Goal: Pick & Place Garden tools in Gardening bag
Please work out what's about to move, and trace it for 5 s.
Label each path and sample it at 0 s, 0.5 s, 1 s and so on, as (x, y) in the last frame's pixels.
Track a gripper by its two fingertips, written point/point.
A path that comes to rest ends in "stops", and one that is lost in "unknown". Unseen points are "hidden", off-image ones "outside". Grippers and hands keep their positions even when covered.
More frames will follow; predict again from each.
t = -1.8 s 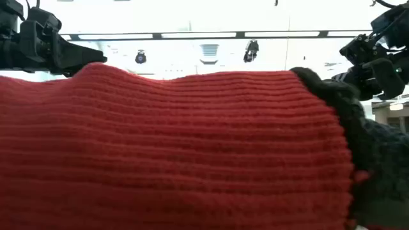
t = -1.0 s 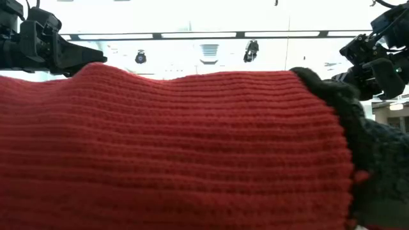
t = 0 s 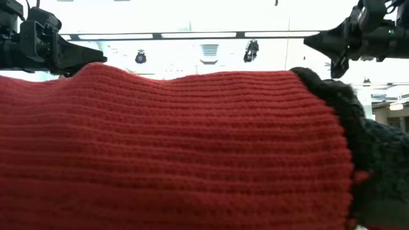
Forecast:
robot's left gripper: (107, 68)/(103, 64) (107, 67)/(103, 64) (107, 47)/(103, 41) (105, 36)/(101, 28) (103, 25)/(99, 15) (110, 26)/(109, 19) (115, 11)/(118, 5) (111, 21)/(116, 19) (100, 41)/(106, 41) (99, 61)/(106, 62) (109, 80)/(114, 80)
robot's right gripper: (304, 40)/(304, 40) (305, 35)/(305, 36) (298, 12)/(298, 12) (252, 22)/(252, 22) (229, 34)/(229, 34) (266, 49)/(266, 49) (268, 53)/(268, 53) (268, 56)/(268, 56) (268, 56)/(268, 56) (268, 56)/(268, 56) (269, 60)/(269, 60)

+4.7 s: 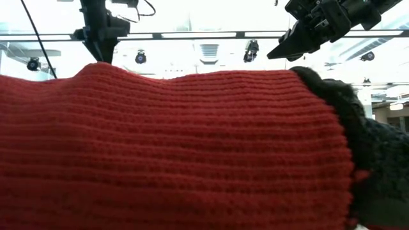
beige and green gardening bag: hidden hidden hidden hidden hidden hidden hidden (127, 91) (143, 69) (156, 62) (167, 67)
robot's left gripper: (102, 69)/(108, 70) (109, 85)/(114, 84) (110, 93)/(114, 93) (104, 109)/(108, 110) (104, 118)/(104, 118) (104, 117)/(104, 118) (111, 101)/(111, 101) (130, 71)/(130, 71) (155, 43)/(155, 43) (163, 26)/(163, 26) (179, 44)/(179, 44)
robot's right gripper: (268, 57)/(268, 57) (270, 62)/(270, 62) (271, 63)/(271, 63) (271, 64)/(271, 64) (271, 64)/(271, 64) (271, 65)/(271, 65) (271, 65)/(271, 65) (271, 65)/(271, 65) (271, 65)/(271, 65) (270, 67)/(270, 67) (266, 63)/(266, 63)

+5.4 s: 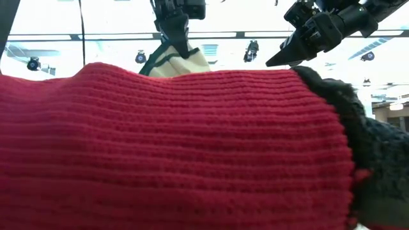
beige and green gardening bag: (175, 70) (178, 76) (184, 80) (191, 80) (197, 80) (199, 87) (202, 85) (204, 83) (209, 90) stops
robot's left gripper: (186, 57)/(186, 57) (195, 68)/(195, 68) (212, 80)/(212, 80) (219, 87)/(219, 87) (224, 78)/(224, 78) (220, 89)/(220, 89) (226, 81)/(226, 81) (226, 81)/(226, 80) (226, 85)/(226, 76) (228, 53)/(228, 38) (214, 30)/(215, 24)
robot's right gripper: (266, 64)/(266, 64) (266, 64)/(266, 64) (266, 64)/(266, 64) (266, 63)/(266, 63) (265, 62)/(265, 62) (265, 64)/(265, 64) (264, 68)/(264, 68) (264, 69)/(264, 69) (264, 69)/(264, 69) (264, 70)/(264, 70) (267, 74)/(267, 74)

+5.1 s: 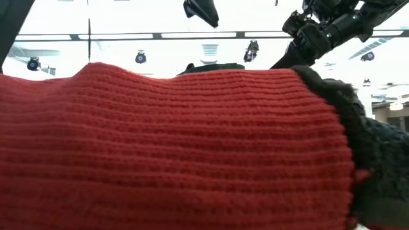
beige and green gardening bag: (210, 90) (210, 90) (210, 90) (210, 90) (210, 90) (210, 90) (213, 91) (215, 92) (214, 94) (214, 96) (214, 98)
robot's left gripper: (215, 22)/(216, 17) (201, 16)/(201, 16) (171, 16)/(171, 16) (158, 14)/(158, 13) (158, 15)/(158, 14) (158, 17)/(158, 16) (158, 17)/(158, 17) stops
robot's right gripper: (267, 73)/(267, 73) (263, 57)/(263, 57) (251, 41)/(251, 41) (212, 58)/(212, 58) (217, 51)/(217, 51) (218, 77)/(217, 77) (218, 78)/(218, 78) (216, 96)/(216, 96) (212, 84)/(212, 84) (216, 64)/(216, 64) (241, 70)/(241, 70)

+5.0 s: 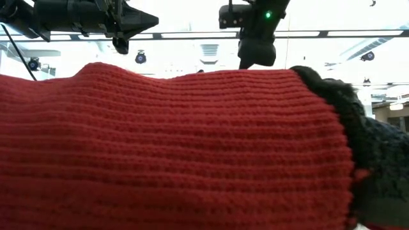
robot's left gripper: (158, 20)/(158, 20) (158, 22)/(158, 21) (158, 23)/(158, 23) (158, 32)/(158, 32) (158, 33)/(158, 33) (157, 43)/(157, 43) (157, 45)/(157, 45) (156, 48)/(156, 47) stops
robot's right gripper: (241, 70)/(241, 70) (250, 49)/(250, 49) (252, 33)/(252, 33) (225, 36)/(224, 36) (218, 56)/(218, 56) (205, 60)/(205, 60) (197, 62)/(197, 63) (194, 74)/(194, 80) (191, 89)/(192, 94) (191, 94)/(193, 98) (188, 92)/(189, 95)

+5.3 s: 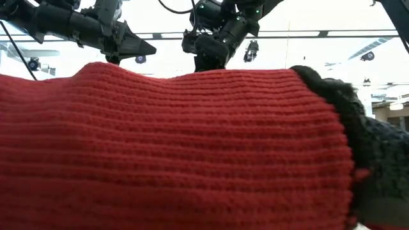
robot's left gripper: (155, 51)/(156, 50) (155, 51)/(156, 50) (155, 52)/(155, 51) (156, 49)/(156, 48) (159, 56)/(159, 56) (164, 55)/(164, 53) (181, 67)/(183, 54) (180, 67)/(182, 53) (180, 72)/(183, 61) (181, 76)/(182, 73) (181, 72)/(181, 72)
robot's right gripper: (188, 94)/(189, 96) (190, 100)/(191, 102) (190, 99)/(190, 100) (196, 94)/(196, 94) (198, 80)/(198, 80) (197, 79)/(197, 79) (197, 76)/(197, 76) stops

